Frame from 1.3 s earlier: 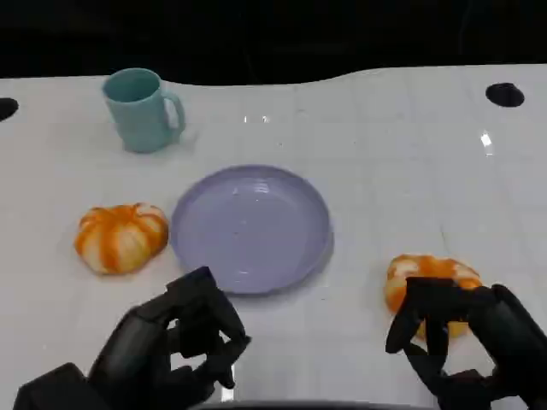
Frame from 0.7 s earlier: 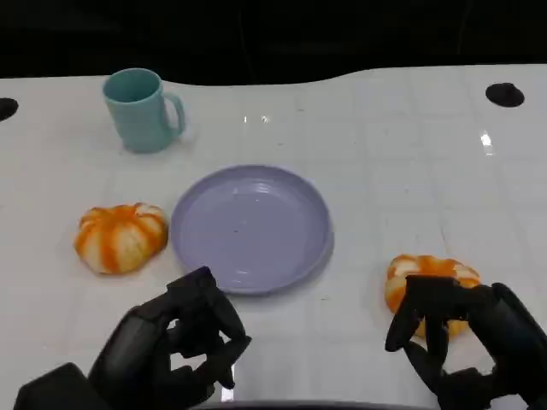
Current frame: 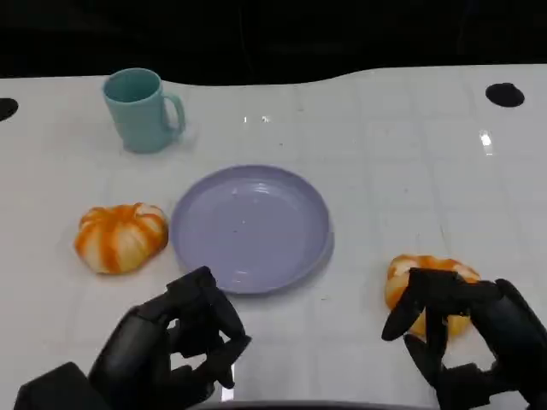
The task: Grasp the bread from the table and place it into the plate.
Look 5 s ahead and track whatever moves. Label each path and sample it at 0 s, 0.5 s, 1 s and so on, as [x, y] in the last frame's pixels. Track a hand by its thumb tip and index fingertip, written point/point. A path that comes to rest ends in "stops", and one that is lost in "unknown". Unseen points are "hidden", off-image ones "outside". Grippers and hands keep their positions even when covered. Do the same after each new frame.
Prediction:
orange striped bread roll: [433, 296] [433, 296] [433, 296] [433, 296] [433, 296] [433, 295] [429, 293] [424, 280] [423, 268] [413, 253] [365, 227]
left black robot hand: [249, 338]/[242, 337] [249, 338]/[242, 337] [250, 338]/[243, 336] [255, 336]/[247, 335] [259, 337]/[251, 336] [261, 338]/[254, 337] [264, 340]/[256, 339] [264, 340]/[256, 339] [264, 341]/[256, 340] [263, 343]/[256, 342] [264, 347]/[256, 346]
right black robot hand: [406, 337]/[385, 337] [413, 341]/[383, 292] [426, 348]/[384, 255] [456, 362]/[397, 254] [458, 355]/[400, 257] [452, 346]/[401, 271] [436, 323]/[392, 264] [421, 304]/[387, 255] [413, 293]/[386, 247] [398, 281]/[376, 237] [353, 260]/[331, 214]

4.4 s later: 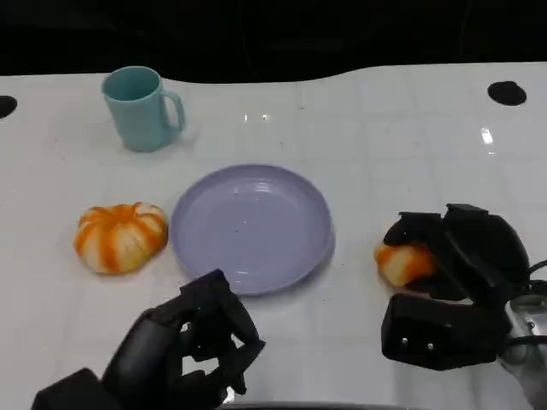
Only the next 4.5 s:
orange striped bread roll: [422, 258] [375, 232] [328, 210] [281, 208] [236, 228] [229, 253] stops
left black robot hand: [263, 343]/[256, 342] [264, 346]/[256, 345] [267, 351]/[259, 350] [278, 360]/[269, 358] [280, 361]/[272, 360] [279, 360]/[272, 358] [279, 355]/[271, 353] [275, 350]/[267, 349] [265, 349]/[257, 347] [257, 348]/[250, 346]
right black robot hand: [407, 285]/[385, 242] [362, 264]/[340, 218] [317, 245]/[294, 198] [275, 237]/[251, 187] [247, 237]/[226, 163] [255, 241]/[233, 155] [296, 267]/[268, 188] [348, 304]/[316, 256] [388, 324]/[361, 306] [420, 340]/[397, 346]

